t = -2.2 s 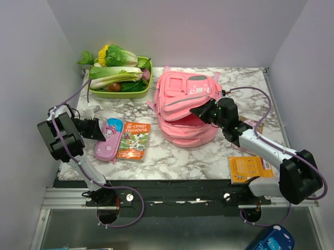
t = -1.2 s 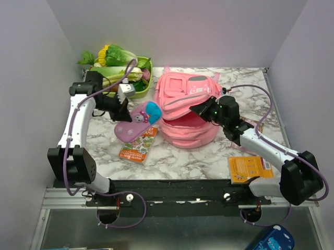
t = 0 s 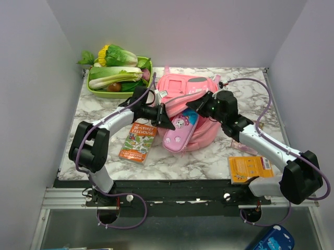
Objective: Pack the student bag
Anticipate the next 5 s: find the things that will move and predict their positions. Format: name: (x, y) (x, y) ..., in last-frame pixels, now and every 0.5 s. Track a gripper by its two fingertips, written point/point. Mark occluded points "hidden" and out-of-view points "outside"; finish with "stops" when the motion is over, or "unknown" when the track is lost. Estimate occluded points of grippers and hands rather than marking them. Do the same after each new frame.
pink cartoon pencil case: (181, 130) (184, 127) (186, 125) (187, 123) (187, 121) (188, 116) hidden hidden hidden hidden hidden
robot's left gripper: (175, 128)/(175, 128) (174, 121)/(181, 115) (174, 133)/(178, 141) (179, 164)/(178, 169) (182, 145)/(182, 150) (178, 125)/(181, 131) (184, 136)/(186, 143) (180, 126)/(183, 133) (179, 125)/(181, 131) (181, 126)/(184, 133) (160, 109)/(164, 115)
robot's right gripper: (187, 104)/(188, 104) (187, 105)/(187, 105) (186, 104)/(186, 104) (186, 103)/(186, 103) (186, 103)/(186, 103) (190, 102)/(190, 102) (188, 106)/(188, 106) (189, 106)/(189, 106) (187, 107)/(187, 107) (188, 107)/(188, 107) (198, 116)/(198, 116)

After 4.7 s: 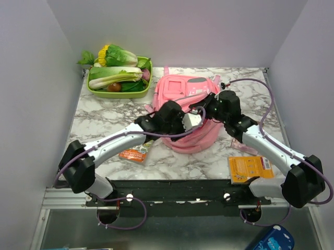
robot's left gripper: (183, 129)/(185, 136) (156, 109)/(160, 114) (154, 105)/(159, 108) (157, 109)/(166, 113) (165, 107)/(166, 107) stops
robot's right gripper: (191, 106)/(191, 106) (199, 121)/(202, 123) (197, 129)/(208, 129) (180, 124)/(192, 118) (163, 125)/(167, 118) (162, 127)/(164, 117) (160, 131)/(160, 124) (158, 124)/(158, 122) (158, 124)/(161, 110) (158, 123)/(160, 113) (159, 118)/(160, 113)

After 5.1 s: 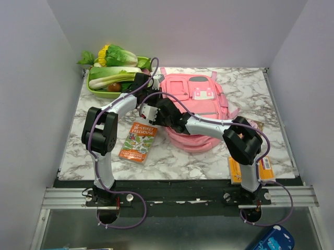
robot's right gripper: (160, 119)/(161, 113) (160, 122)/(162, 114) (162, 116)/(162, 116) (162, 121)/(162, 121) (165, 127)/(165, 127) (163, 125)/(166, 115) (162, 127)/(163, 118) (163, 122)/(163, 122) (165, 125)/(165, 125) (168, 133)/(168, 133) (174, 135)/(174, 135)

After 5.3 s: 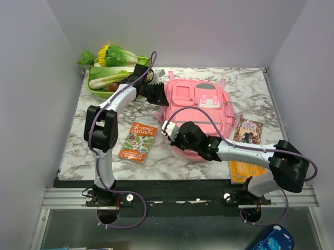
pink backpack: (198, 119) (197, 120) (197, 121) (196, 121) (196, 120) (196, 118) (192, 114) (189, 111) (192, 112) (194, 113) (195, 113)
robot's left gripper: (165, 105)/(168, 105) (163, 122)/(169, 123) (166, 129)/(171, 130) (164, 132)/(170, 134) (168, 133)/(168, 133) (167, 124)/(167, 124) (158, 115)/(158, 115) (161, 114)/(161, 114) (165, 118)/(165, 118) (167, 117)/(167, 117) (169, 118)/(169, 118)
robot's right gripper: (172, 139)/(172, 139) (168, 143)/(168, 143) (167, 143)/(167, 143) (165, 141)/(165, 141) (163, 141)/(163, 141) (168, 137)/(168, 137) (180, 146)/(180, 146) (169, 140)/(178, 132) (181, 129)/(181, 129) (180, 136)/(182, 136) (173, 139)/(178, 138)

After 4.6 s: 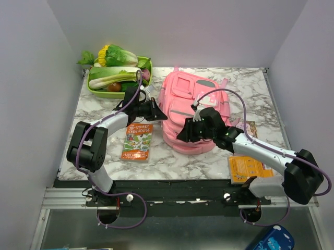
pink backpack: (194, 113) (195, 113) (195, 113) (195, 113) (191, 111) (185, 109) (183, 109) (182, 110) stops
robot's left gripper: (167, 117)/(167, 117) (169, 118)/(169, 118) (169, 118)/(169, 118) (169, 117)/(169, 117) (164, 115)/(164, 115) (159, 113)/(159, 113) (158, 99)/(162, 100) (185, 129)/(187, 136) (186, 126)/(189, 135) (187, 128)/(188, 130) (187, 129)/(187, 129)
robot's right gripper: (178, 137)/(182, 136) (172, 139)/(178, 138) (176, 137)/(179, 137) (184, 136)/(184, 136) (193, 140)/(193, 140) (210, 132)/(210, 132) (204, 131)/(204, 131) (201, 132)/(201, 132) (196, 133)/(196, 133) (195, 132)/(195, 132) (200, 130)/(200, 130)

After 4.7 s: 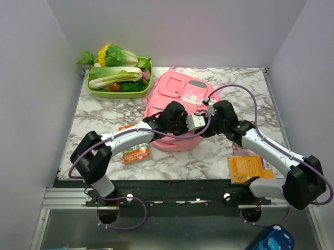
pink backpack: (180, 111) (180, 110) (180, 109) (180, 109) (180, 108) (179, 107) (177, 107) (176, 106) stops
robot's left gripper: (187, 128)/(187, 129) (187, 129)/(187, 129) (186, 129)/(186, 129) (189, 107)/(190, 108) (185, 114)/(185, 114) (182, 113)/(182, 113) (178, 110)/(178, 111) (176, 110)/(177, 110) (174, 108)/(175, 108) (174, 108)/(175, 108) (176, 105)/(176, 105)
robot's right gripper: (196, 132)/(196, 132) (202, 127)/(202, 127) (202, 119)/(207, 119) (212, 123)/(222, 122) (212, 121)/(222, 119) (208, 121)/(214, 119) (204, 122)/(210, 121) (202, 119)/(206, 117) (202, 120)/(202, 120) (203, 123)/(203, 123) (202, 124)/(211, 120)

